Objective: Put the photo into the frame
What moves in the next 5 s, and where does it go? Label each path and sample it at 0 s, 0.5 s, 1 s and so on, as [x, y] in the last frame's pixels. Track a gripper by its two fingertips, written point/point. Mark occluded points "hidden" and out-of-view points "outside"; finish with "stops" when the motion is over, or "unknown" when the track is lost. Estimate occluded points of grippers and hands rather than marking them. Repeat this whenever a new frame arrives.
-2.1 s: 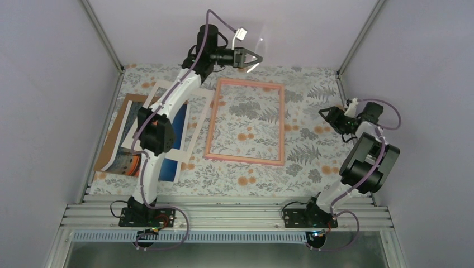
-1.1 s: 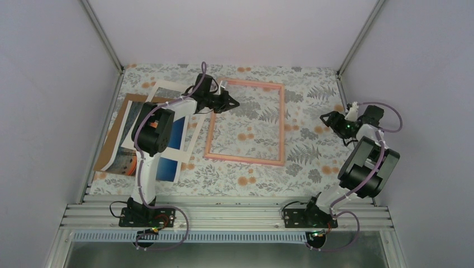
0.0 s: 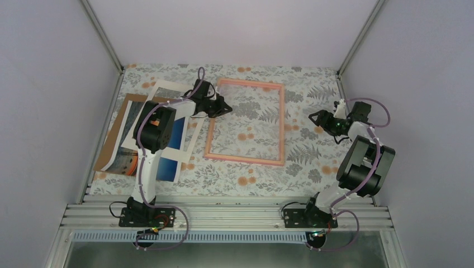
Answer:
robot's right gripper: [310, 116]/[319, 123] [309, 116]/[319, 123] [309, 116]/[319, 123] [309, 117]/[319, 123] [309, 117]/[319, 124] [309, 117]/[319, 124] [309, 117]/[319, 124] [308, 117]/[318, 123] [306, 117]/[316, 123] [303, 117]/[313, 123] [299, 119]/[309, 124]

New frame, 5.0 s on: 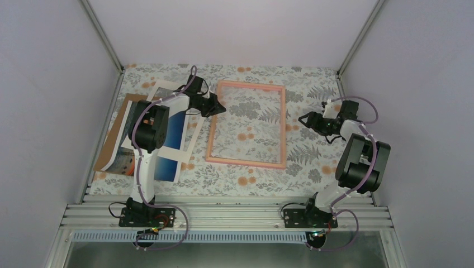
robot's left gripper: [225, 111]/[225, 110] [225, 110]/[225, 110] [224, 110]/[225, 110] [222, 110]/[227, 107] [215, 110]/[231, 104] [214, 107]/[232, 104] [205, 92]/[225, 94] [201, 104]/[218, 110] [202, 110]/[219, 117] [189, 96]/[206, 108] [182, 125]/[196, 142]
robot's right gripper: [299, 119]/[309, 124] [293, 123]/[301, 127] [287, 124]/[294, 128] [285, 124]/[292, 127] [285, 124]/[292, 128] [285, 123]/[293, 127] [281, 121]/[289, 123] [275, 122]/[284, 123] [275, 122]/[284, 123] [273, 121]/[282, 120] [269, 123]/[278, 120]

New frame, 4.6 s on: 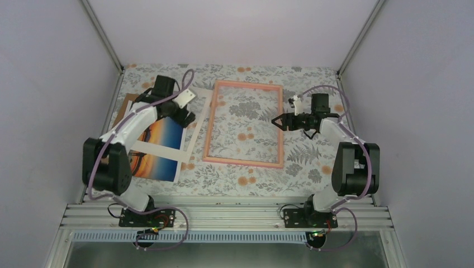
sunset photo: [151, 139] [151, 139] [151, 139] [151, 139] [151, 139] [151, 139] [152, 139] [154, 139] [161, 140] [169, 141] [172, 141]
robot's left gripper: [179, 105]/[194, 120] [182, 132]/[196, 150] [184, 137]/[194, 149] [186, 140]/[188, 142] [186, 125]/[190, 129] [174, 111]/[183, 115] [179, 128]/[185, 127] [187, 137]/[192, 136] [194, 137]/[197, 136] [201, 136]/[203, 135] [204, 135]/[204, 134]
robot's right gripper: [272, 121]/[281, 120] [272, 123]/[282, 120] [281, 121]/[292, 118] [283, 120]/[295, 116] [282, 119]/[294, 115] [279, 120]/[290, 115] [274, 122]/[284, 117] [269, 124]/[278, 120] stops

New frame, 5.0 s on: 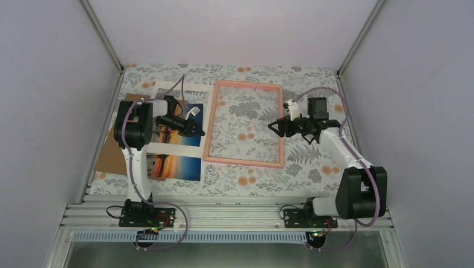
white mat board: [179, 120] [170, 106] [187, 91] [198, 93] [209, 95] [227, 111] [237, 120] [245, 121] stops
robot's left gripper: [204, 135]/[204, 134] [194, 120]/[195, 120] [214, 110]/[215, 110] [232, 111]/[232, 111] [235, 114]/[236, 114] [224, 112]/[232, 115] [205, 106]/[217, 110] [201, 106]/[213, 110] stops
robot's right gripper: [269, 126]/[278, 121] [268, 123]/[277, 119] [256, 102]/[263, 103] [236, 97]/[241, 100] [236, 98]/[237, 99] [247, 107]/[247, 108] [266, 118]/[266, 119] [274, 121]/[275, 122] [277, 122]/[278, 122] [274, 120]/[274, 120] [272, 123]/[275, 124]

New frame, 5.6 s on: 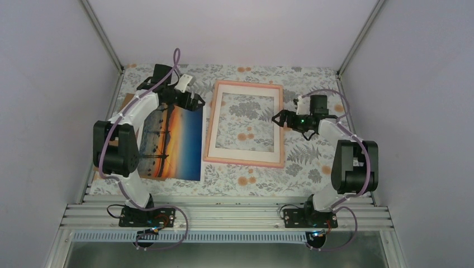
sunset photo: [170, 141] [170, 141] [170, 141] [170, 139] [164, 122] [175, 106] [196, 101] [212, 108] [225, 131] [238, 169] [238, 171]
robot's left gripper: [188, 98]/[204, 104] [174, 117]/[188, 134] [178, 154]/[178, 176] [180, 163]/[179, 177] [180, 154]/[180, 154] [171, 107]/[171, 108] [197, 98]/[197, 98] [206, 93]/[206, 95] [173, 19]/[199, 46] [189, 106]/[197, 129] [222, 105]/[224, 121]
robot's right gripper: [273, 119]/[287, 123] [270, 120]/[285, 121] [271, 122]/[285, 121] [271, 121]/[285, 120] [265, 118]/[277, 108] [238, 131]/[244, 108] [227, 116]/[233, 91] [231, 109]/[231, 108] [240, 110]/[241, 110] [260, 108]/[261, 107] [277, 118]/[283, 115]

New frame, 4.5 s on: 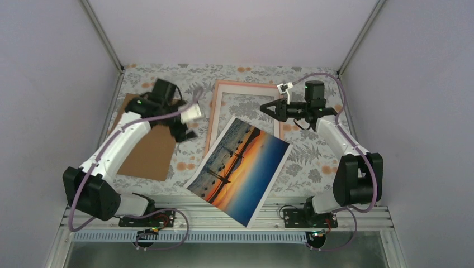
sunset photo: [238, 171] [238, 171] [238, 171] [238, 171] [238, 171] [243, 149] [242, 55] [256, 55] [246, 104] [247, 116] [241, 119]
robot's left gripper: [189, 113]/[196, 136] [223, 104]/[225, 120] [230, 107]/[233, 118] [233, 116]/[235, 123] [236, 124]/[237, 127] [236, 105]/[236, 105] [220, 22]/[220, 23] [237, 63]/[237, 64] [239, 119]/[239, 120] [233, 132]/[227, 147] [198, 96]/[208, 117]
robot's right gripper: [261, 108]/[262, 108] [278, 118]/[284, 115] [285, 125]/[292, 123] [285, 123]/[293, 121] [285, 121]/[294, 120] [284, 121]/[296, 116] [295, 100]/[308, 96] [300, 103]/[314, 102] [302, 108]/[315, 109] [296, 119]/[309, 120] [293, 128]/[306, 126]

